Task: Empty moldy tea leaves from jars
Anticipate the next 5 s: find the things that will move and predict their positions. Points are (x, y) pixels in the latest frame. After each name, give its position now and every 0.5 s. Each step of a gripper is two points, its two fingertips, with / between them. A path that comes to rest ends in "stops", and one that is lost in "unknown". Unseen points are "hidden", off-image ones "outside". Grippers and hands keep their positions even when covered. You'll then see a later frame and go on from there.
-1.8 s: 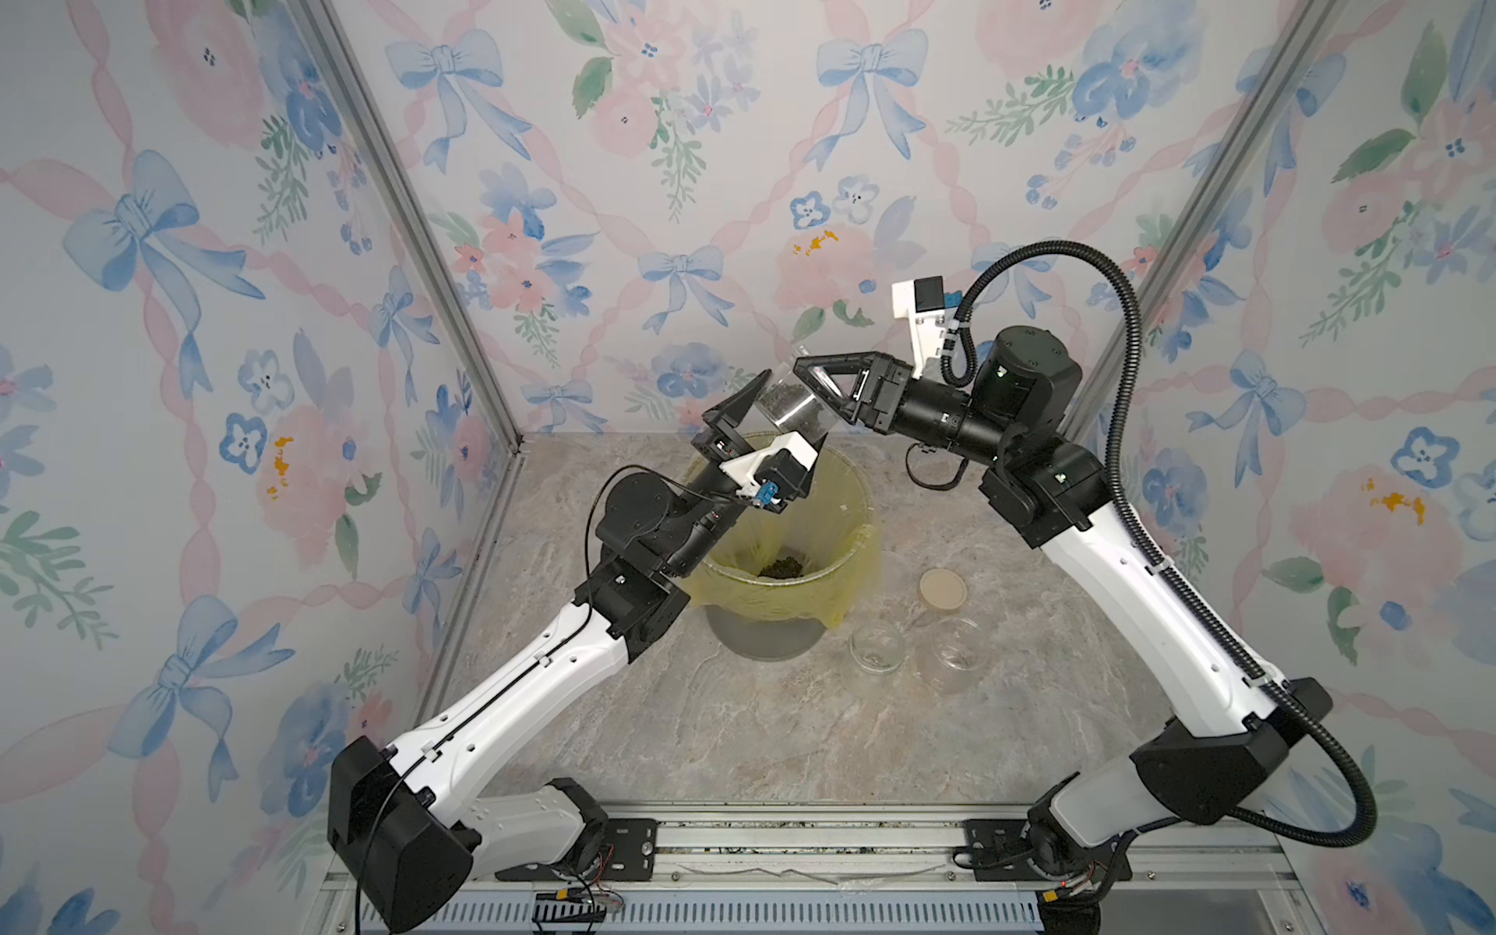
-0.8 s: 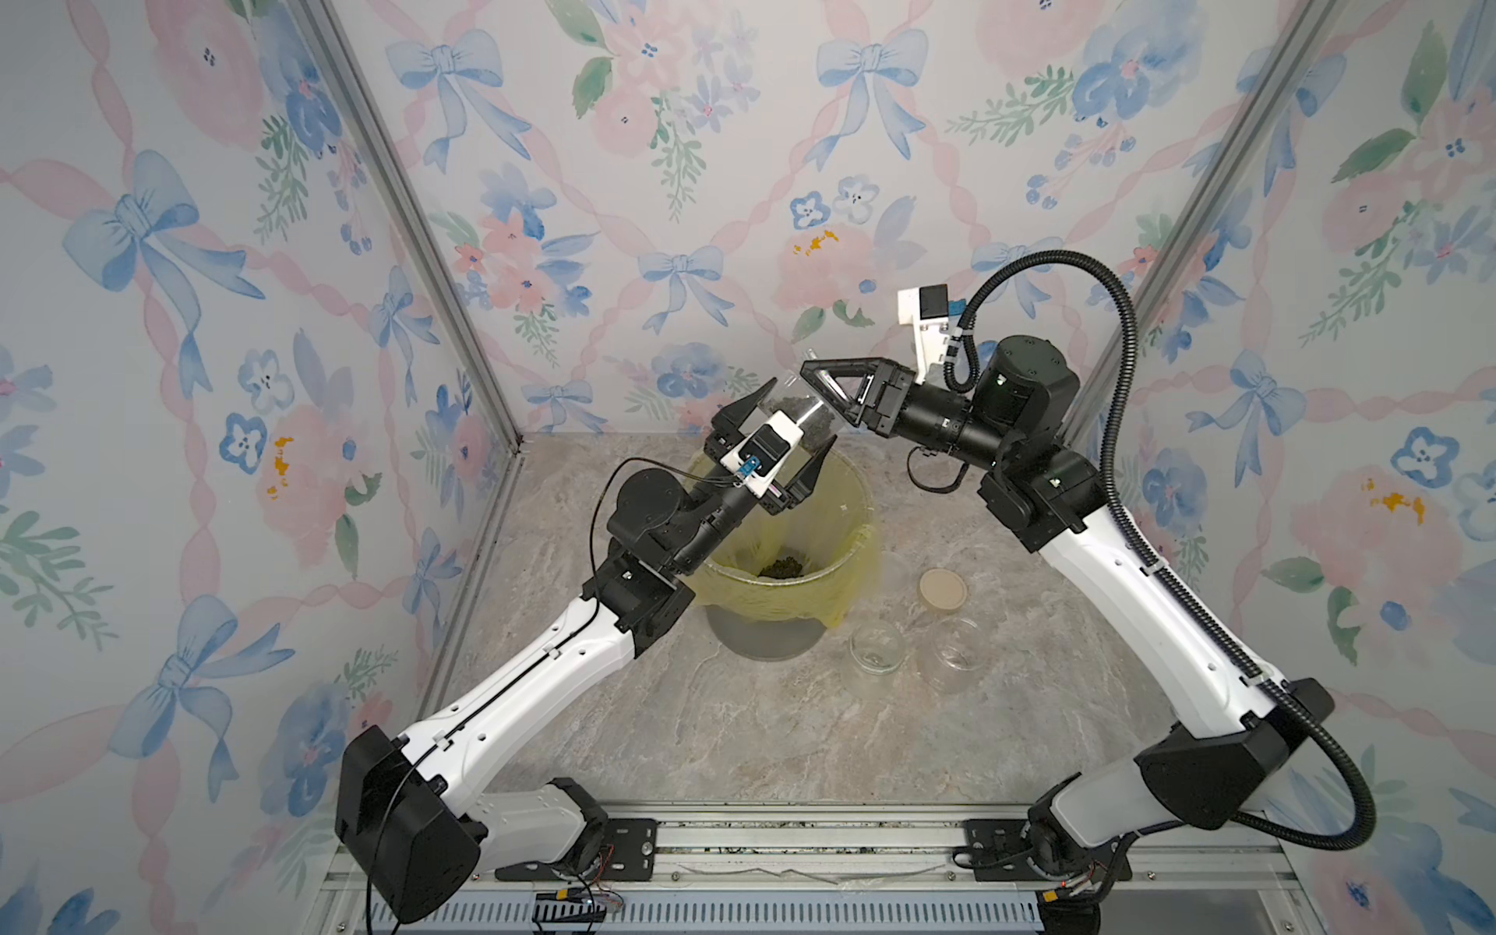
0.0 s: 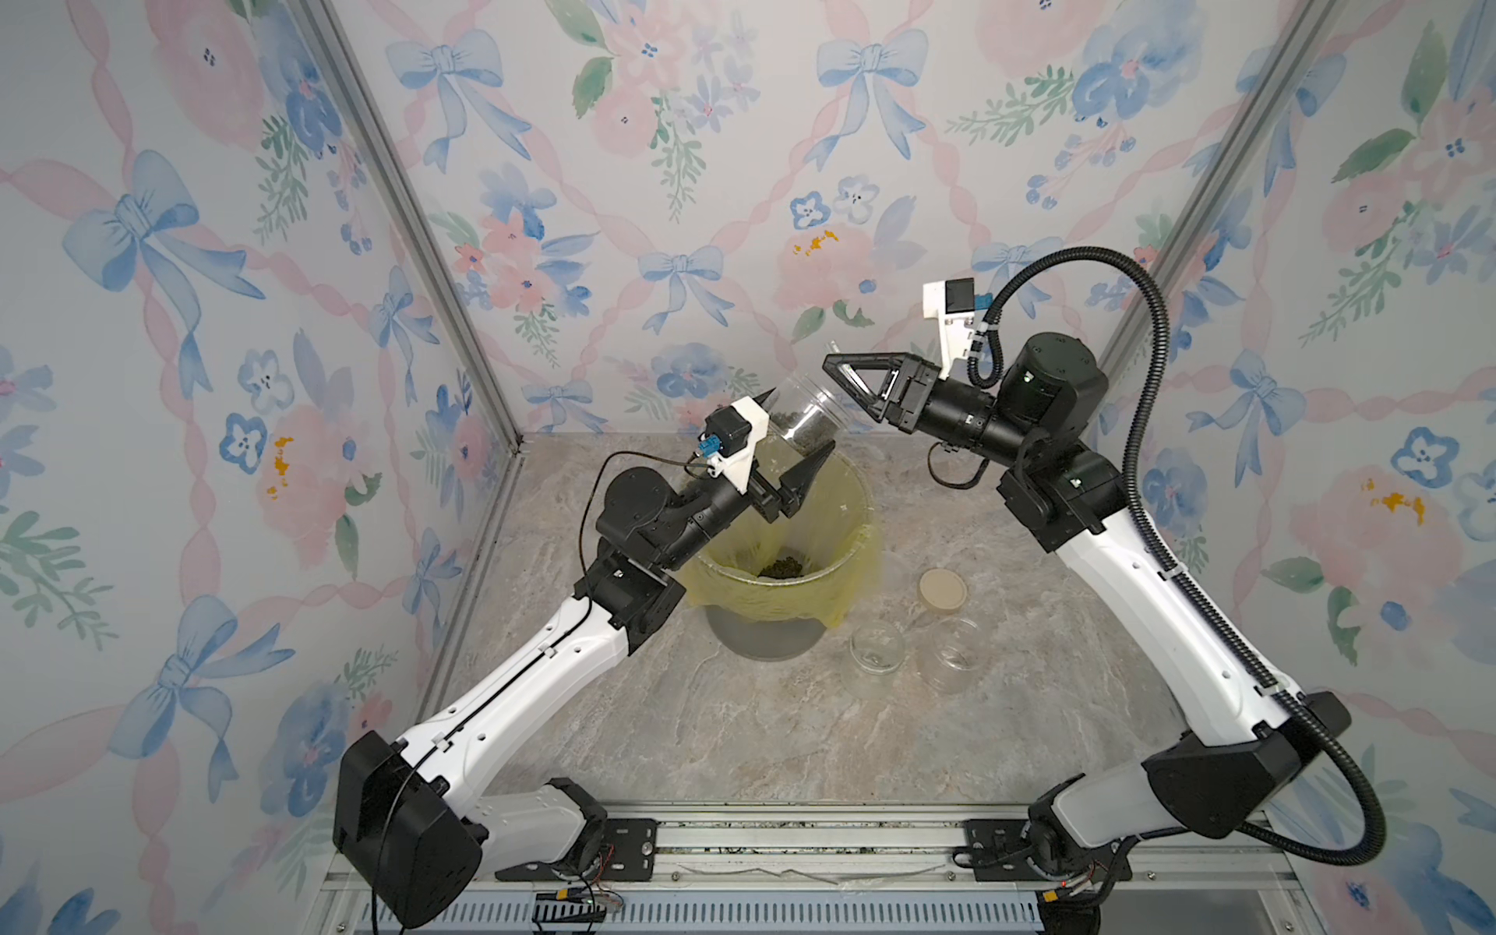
clear glass jar: (809, 425) (775, 446) (741, 466) (735, 482) (738, 486) (739, 486) (741, 486) (746, 479) (755, 455) (764, 444) (774, 440)
grey round jar lid: (844, 393) (894, 453) (943, 513) (973, 561) (989, 586) (995, 599) stops
robot's left gripper: (782, 397)/(830, 442) (741, 413)/(793, 457) (710, 453)/(764, 493) (710, 468)/(763, 508) (713, 471)/(765, 511) (714, 473)/(766, 512) (715, 473)/(767, 513) (724, 469)/(775, 508) (732, 438)/(785, 479) (741, 423)/(793, 466) (756, 424)/(807, 470)
robot's right gripper: (829, 361)/(844, 366) (907, 383)/(937, 389) (926, 501)/(970, 513) (958, 546)/(1005, 567) (983, 566)/(1029, 596) (989, 579)/(1034, 615) (989, 568)/(1037, 606) (973, 468)/(1002, 497) (904, 442)/(902, 451) (831, 459)/(825, 449) (803, 453)/(803, 442)

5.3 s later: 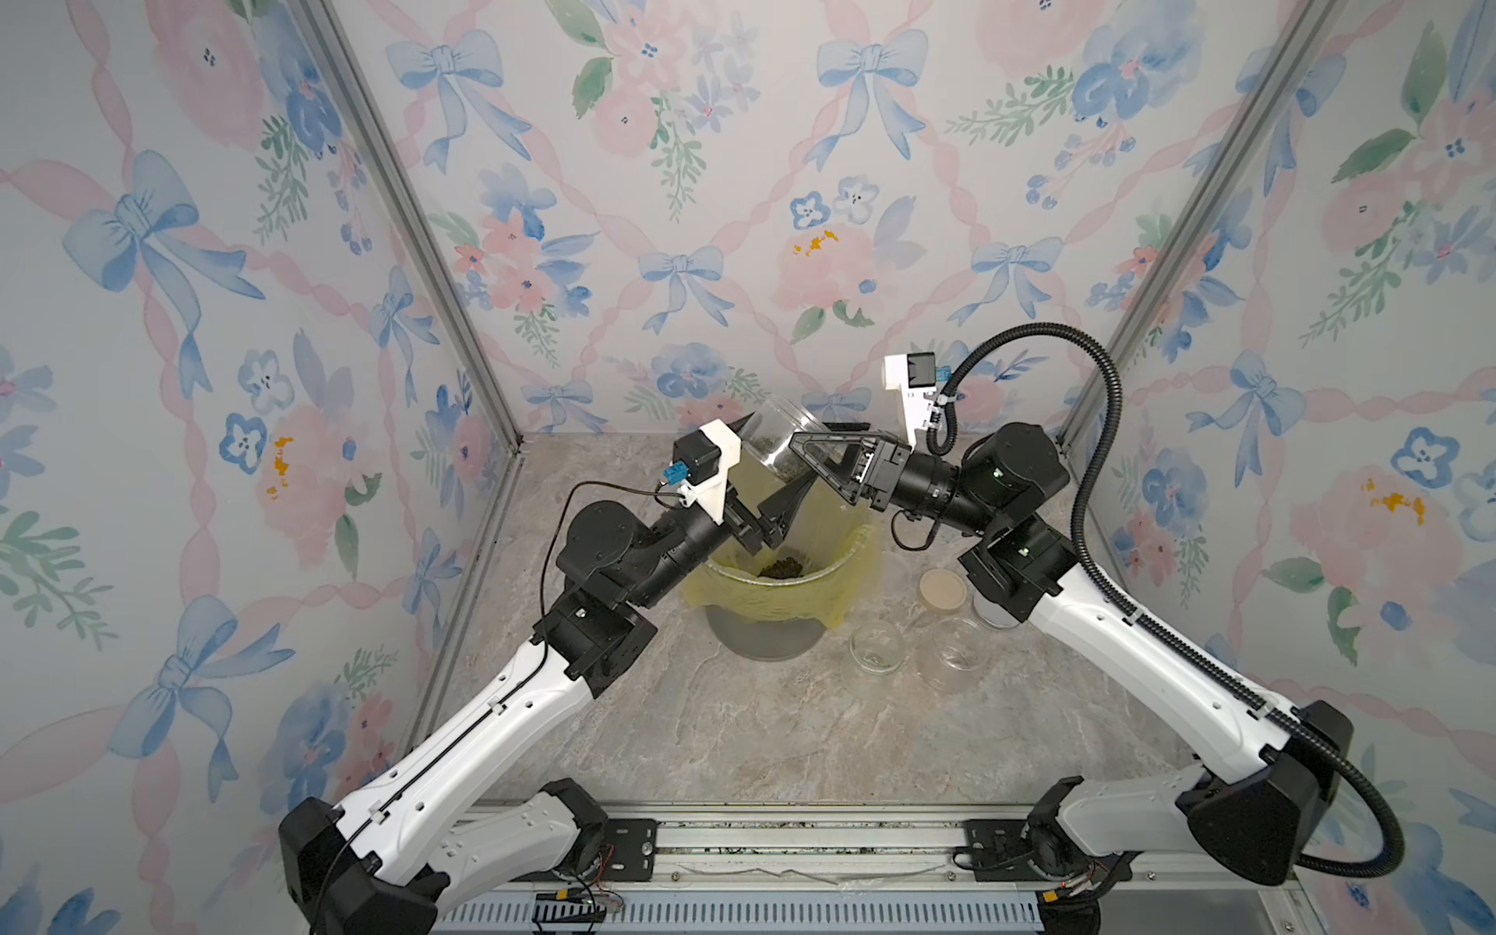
robot's right gripper: (792, 441)/(793, 431) (785, 428)/(785, 420) (785, 425)/(785, 419) (786, 424)/(785, 419) (789, 420)/(786, 417) (789, 409)/(784, 416) (781, 397)/(773, 410) (776, 397)/(767, 413) stops

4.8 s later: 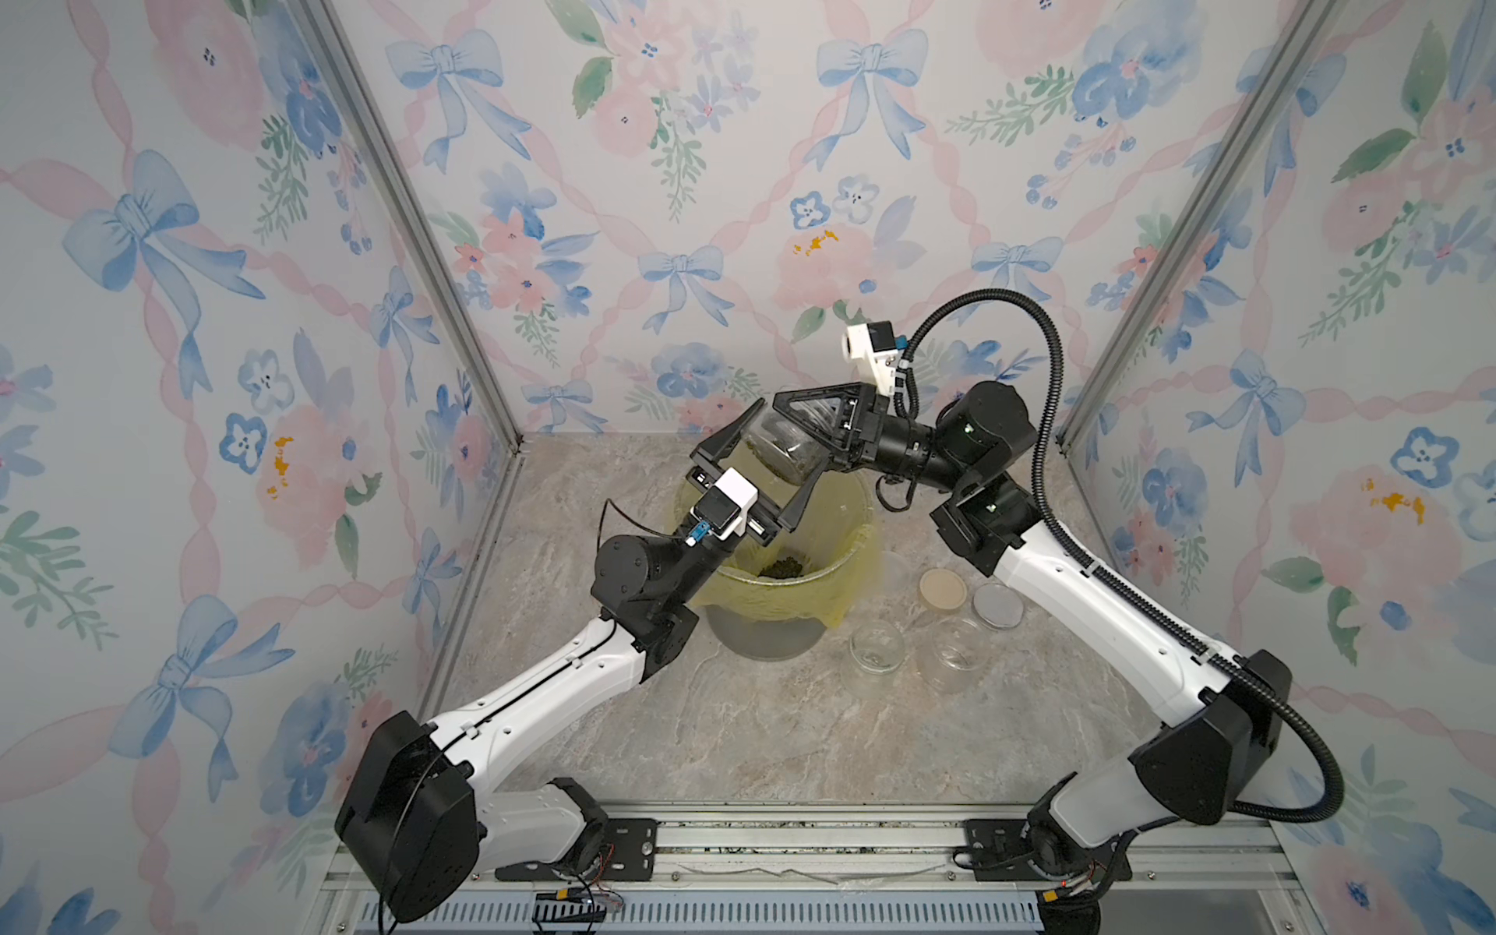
clear glass jar: (788, 442) (780, 447) (772, 452) (766, 465) (761, 485) (755, 501) (746, 502) (747, 496) (757, 478) (769, 464) (788, 467)
robot's left gripper: (772, 408)/(829, 460) (776, 413)/(829, 464) (748, 417)/(803, 465) (738, 446)/(789, 484) (732, 476)/(781, 508) (742, 490)/(790, 515) (730, 487)/(780, 512) (733, 478)/(783, 504) (733, 449)/(787, 472) (749, 444)/(800, 469) (766, 442)/(819, 482)
robot's right gripper: (775, 402)/(763, 420) (785, 406)/(776, 426) (878, 426)/(873, 441) (885, 497)/(896, 503) (877, 538)/(892, 544) (879, 547)/(895, 553) (881, 547)/(897, 552) (880, 546)/(896, 552) (880, 546)/(890, 544) (869, 496)/(866, 506) (850, 476)/(843, 495)

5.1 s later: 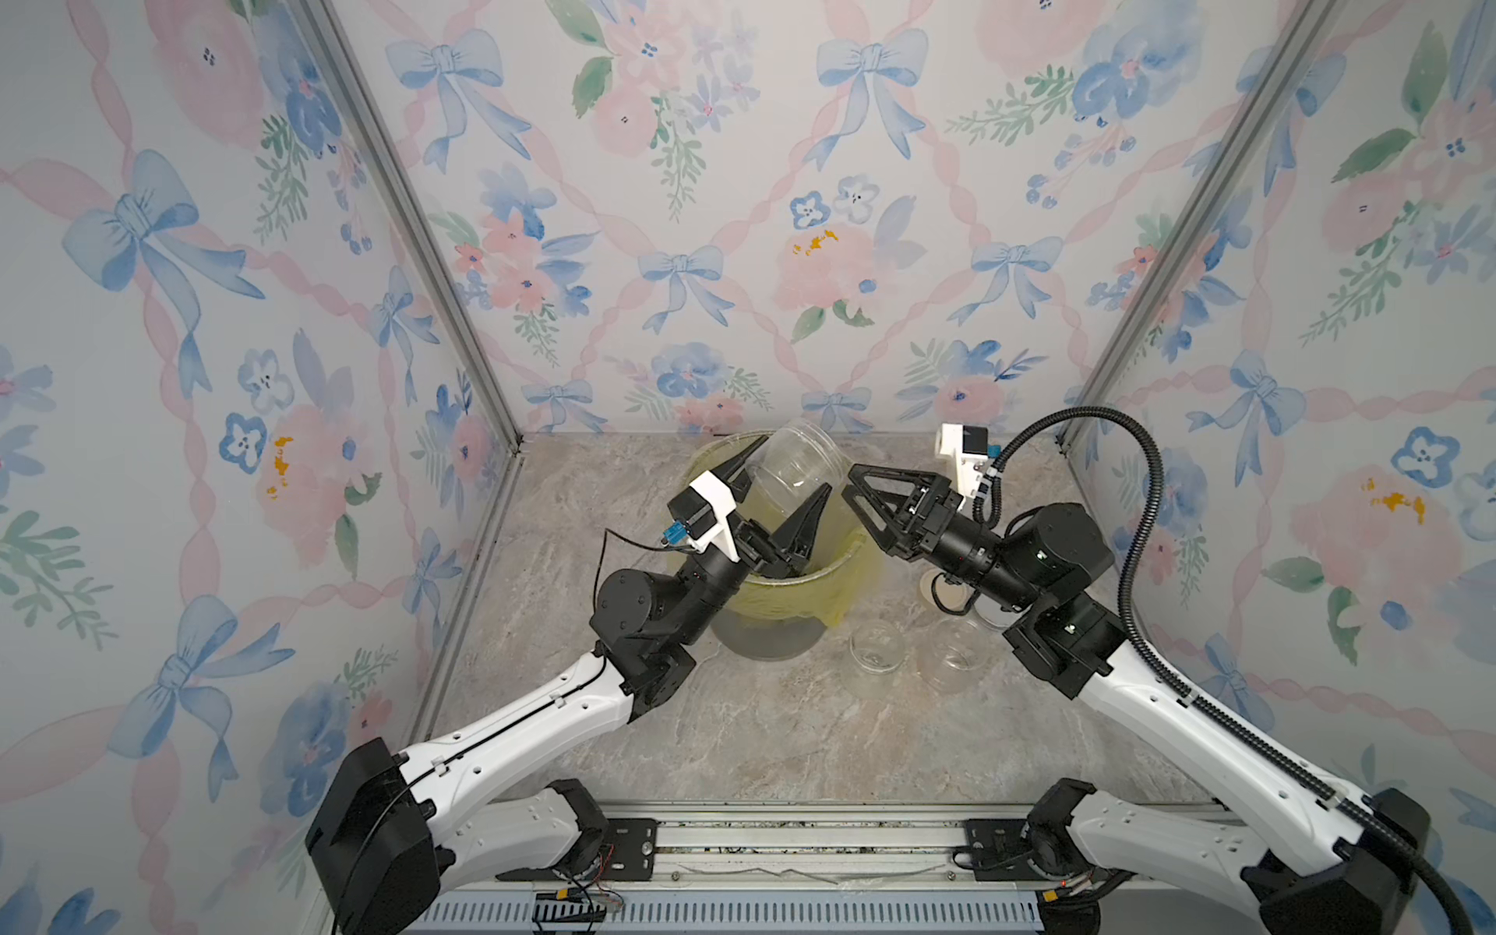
clear glass jar: (792, 467) (818, 479) (824, 483) (828, 488) (848, 490) (896, 538) (900, 656) (835, 707) (784, 712) (765, 709) (762, 706)
robot's left gripper: (773, 444)/(827, 486) (804, 457)/(857, 503) (809, 460)/(862, 506) (815, 459)/(867, 508) (796, 453)/(865, 515) (657, 433)/(737, 460) (639, 487)/(715, 508) (601, 530)/(677, 546) (585, 534)/(662, 546) stops
robot's right gripper: (851, 472)/(843, 491) (847, 457)/(837, 477) (824, 437)/(815, 460) (836, 441)/(827, 458) (847, 439)/(843, 455) (887, 486)/(904, 481) (858, 633)/(893, 596) (803, 697)/(837, 654) (758, 712)/(790, 669) (728, 718)/(765, 669) (725, 705)/(765, 651)

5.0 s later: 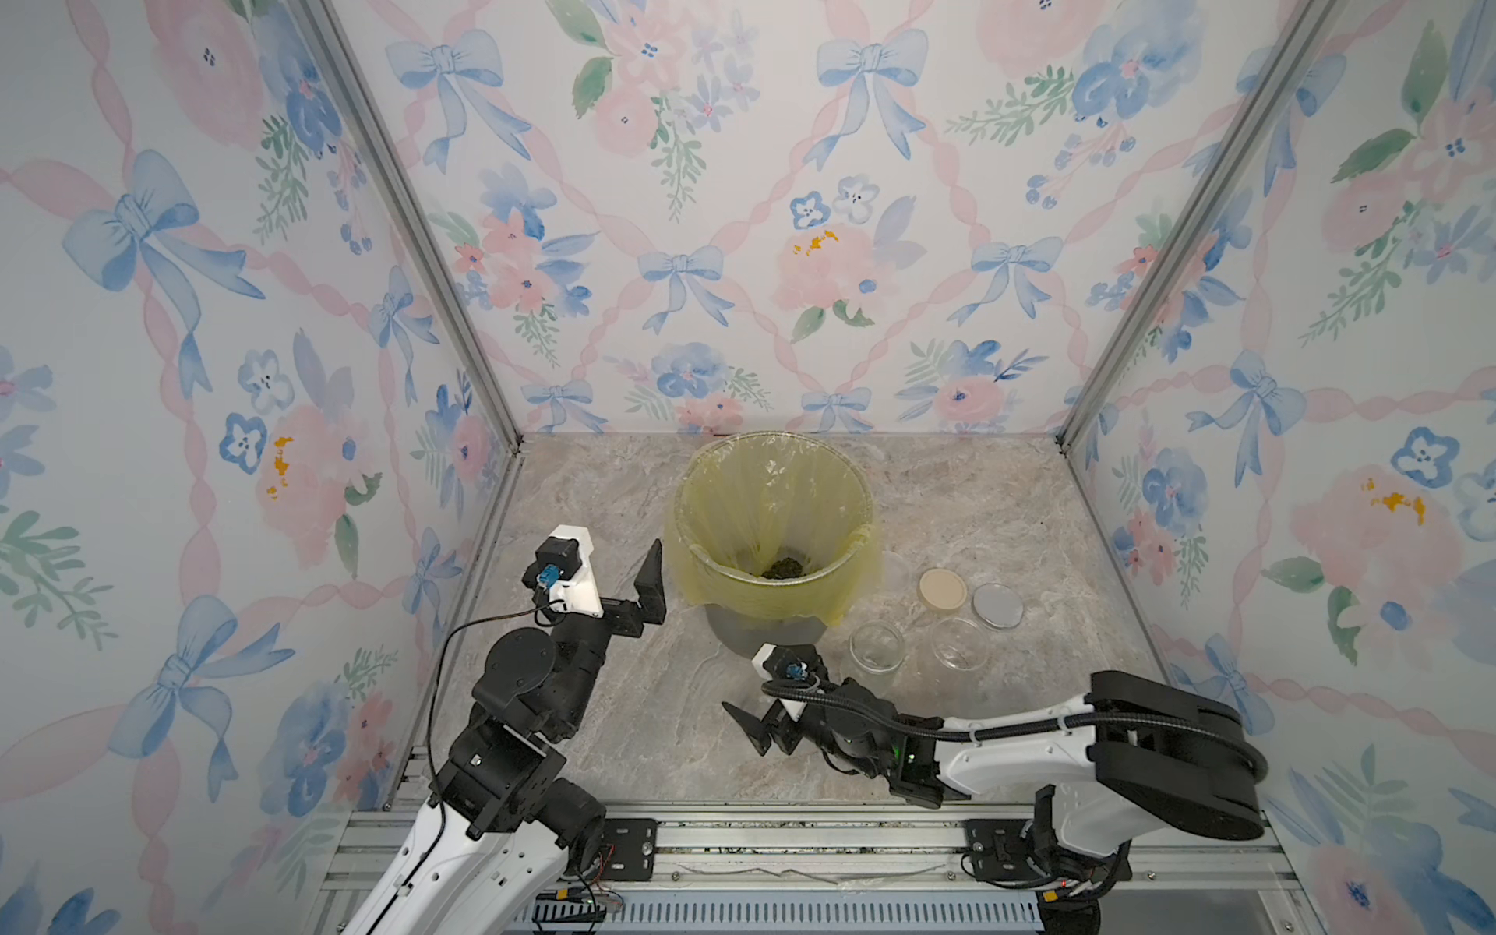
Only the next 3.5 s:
robot's left gripper: (582, 532)/(658, 542) (580, 524)/(654, 523) (553, 521)/(617, 504) (570, 553)/(628, 543) (581, 563)/(638, 562) stops
robot's right gripper: (725, 705)/(765, 651) (836, 614)/(890, 573) (1043, 536)/(1102, 568) (1039, 576)/(1098, 605) (1010, 576)/(1069, 598) (986, 575)/(1044, 588) (975, 554)/(1034, 562) (974, 555)/(1032, 562)

